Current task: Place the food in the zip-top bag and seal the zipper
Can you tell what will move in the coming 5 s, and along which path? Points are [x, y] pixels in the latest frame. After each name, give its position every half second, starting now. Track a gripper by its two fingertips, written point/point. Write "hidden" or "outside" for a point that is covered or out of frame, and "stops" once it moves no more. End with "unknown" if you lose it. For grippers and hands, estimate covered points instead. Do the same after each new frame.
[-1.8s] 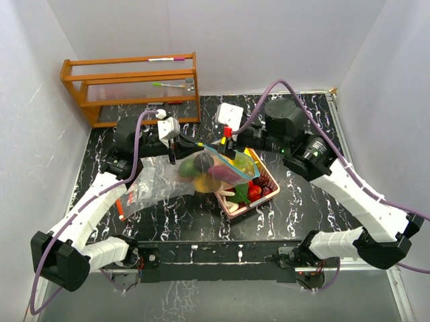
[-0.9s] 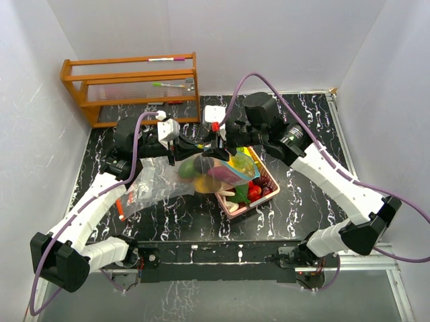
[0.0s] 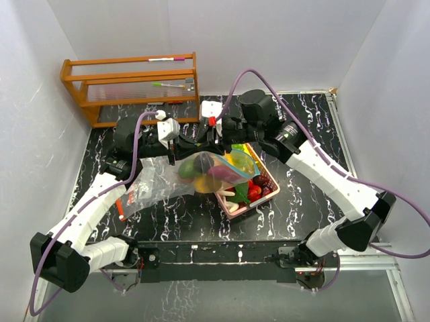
blue-zipper bag of toy food: [216, 170] [216, 170] [216, 170] [213, 169] [202, 162] [194, 154] [191, 145] [190, 141] [194, 137] [199, 141] [201, 143]
robot's left gripper: [204, 147]/[204, 148] [203, 147]/[203, 148] [203, 147]/[203, 148] [202, 145]/[202, 146] [198, 135]/[198, 136] [194, 122]/[195, 123] [187, 110]/[187, 110] [183, 106]/[184, 107] [182, 103]/[183, 104] [189, 112]/[189, 113] [191, 114]/[191, 115]
robot's right gripper: [196, 148]/[197, 140] [196, 146]/[197, 142] [200, 146]/[200, 143] [207, 147]/[207, 144] [211, 149]/[212, 146] [220, 151]/[221, 149] [225, 156]/[226, 153] [228, 158]/[229, 155] [225, 160]/[240, 139] [213, 121]/[232, 99] [209, 139]/[217, 116]

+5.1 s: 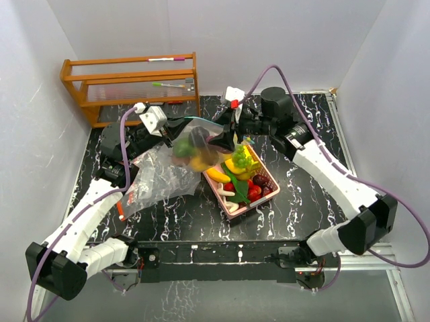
blue-zipper bag of toy food: [202, 144] [214, 130] [262, 129] [302, 129] [279, 144] stops
clear orange-zipper bag: [159, 179] [159, 179] [159, 179] [159, 179] [159, 179] [159, 179] [159, 178] [160, 173] [190, 167] [213, 168] [211, 174]
robot's left gripper: [192, 115]/[192, 116] [188, 114]/[190, 116] [171, 109]/[192, 127] [171, 115]/[192, 130] [169, 119]/[191, 132] [150, 121]/[175, 124] [102, 124]/[129, 112] [99, 120]/[127, 109] [114, 121]/[140, 113] [130, 130]/[153, 123] [134, 145]/[155, 136]
robot's right gripper: [208, 140]/[212, 123] [216, 112]/[216, 111] [277, 88]/[279, 87] [308, 114]/[310, 114] [257, 134]/[278, 129] [223, 133]/[243, 124] [167, 180]/[181, 168] [169, 182]/[170, 181] [210, 153]/[212, 152] [242, 166]/[254, 164] [206, 154]/[224, 146]

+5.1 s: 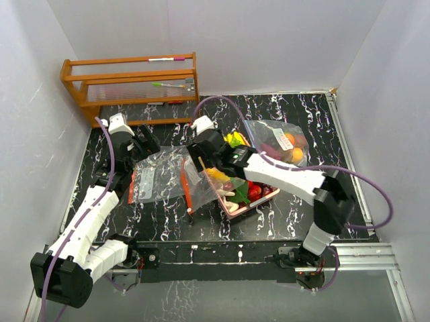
clear orange-zipper bag: [210, 175] [209, 174] [202, 165] [250, 114] [239, 122] [232, 125] [230, 130] [230, 130] [231, 131] [232, 135] [232, 134]
robot's left gripper: [134, 147]/[155, 138] [131, 146]/[153, 137] [131, 146]/[153, 138] [149, 132]/[169, 126] [183, 122]/[186, 121] [198, 122]/[199, 129] [198, 111]/[197, 117] [202, 109]/[202, 114] [209, 109]/[209, 112] [215, 111]/[215, 115] [218, 119]/[218, 119]
robot's right gripper: [197, 161]/[214, 151] [197, 173]/[206, 167] [198, 160]/[200, 159] [248, 108]/[250, 108] [238, 114]/[239, 114] [232, 114]/[232, 113] [230, 121]/[230, 121] [230, 121]/[230, 121] [230, 121]/[230, 121] stops

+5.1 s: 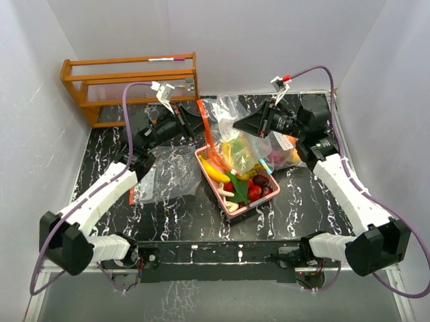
clear orange-zipper bag: [232, 134] [214, 133] [201, 133] [200, 131] [200, 131] [204, 134] [210, 134] [218, 131] [217, 127] [214, 127] [212, 131]
robot's left gripper: [215, 118]/[215, 119] [200, 117]/[201, 118] [200, 117]/[201, 117] [200, 116]/[201, 116] [200, 116]/[201, 116] [191, 119]/[192, 119] [184, 128]/[185, 128] [194, 120]/[212, 120] [203, 138]/[215, 127] [208, 134]/[215, 120] [214, 134]/[214, 133]
robot's right gripper: [234, 123]/[234, 123] [227, 119]/[236, 115] [193, 139]/[205, 133] [197, 131]/[208, 128] [198, 131]/[206, 129] [221, 122]/[224, 122] [234, 121]/[237, 121] [228, 118]/[230, 118] [226, 116]/[228, 115] [221, 118]/[223, 117] [225, 114]/[227, 114]

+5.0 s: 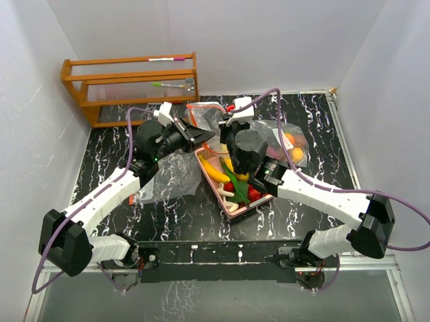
clear orange-zipper bag: [212, 131] [213, 121] [206, 116] [189, 125] [175, 144] [176, 151] [176, 159] stops
green grapes: hidden [239, 154] [239, 154] hidden hidden hidden [239, 154] [234, 153] [227, 151] [217, 155] [217, 161]
robot's left gripper: [214, 133]/[214, 133] [195, 132]/[196, 132] [176, 127]/[177, 127] [158, 121]/[159, 121] [159, 150]/[160, 151] [165, 159]/[166, 160] [170, 157]/[171, 158] stops
robot's right gripper: [225, 114]/[227, 114] [245, 119]/[247, 119] [238, 125]/[240, 124] [216, 130]/[218, 129] [201, 155]/[223, 147] [220, 142]/[245, 137] [233, 143]/[254, 139] [229, 153]/[247, 149] [236, 155]/[240, 154] [211, 162]/[221, 158] [218, 159]/[242, 154]

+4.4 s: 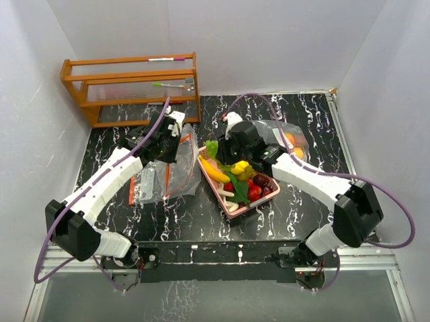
green grapes: [217, 154] [217, 160] [218, 166] stops
yellow banana bunch: [237, 156] [237, 156] [237, 156] [237, 156] [237, 154] [235, 152] [240, 134] [229, 144] [208, 159] [189, 171] [190, 170]
robot's left gripper: [172, 156]/[173, 157] [172, 156]/[173, 156] [174, 155]/[175, 155] [178, 153]/[179, 153] [178, 153]/[179, 153] [178, 155]/[179, 155] [176, 154]/[177, 155] [178, 152]/[179, 152] [184, 153]/[185, 153] [185, 154]/[185, 154] [188, 153]/[188, 153]
robot's right gripper: [217, 156]/[222, 154] [214, 162]/[237, 156] [235, 162]/[258, 166] [239, 169]/[257, 179] [245, 159]/[258, 170] [249, 169]/[254, 173] [258, 149]/[263, 153] [252, 148]/[259, 147] [223, 156]/[227, 150] [207, 154]/[210, 147] [206, 156]/[209, 149]

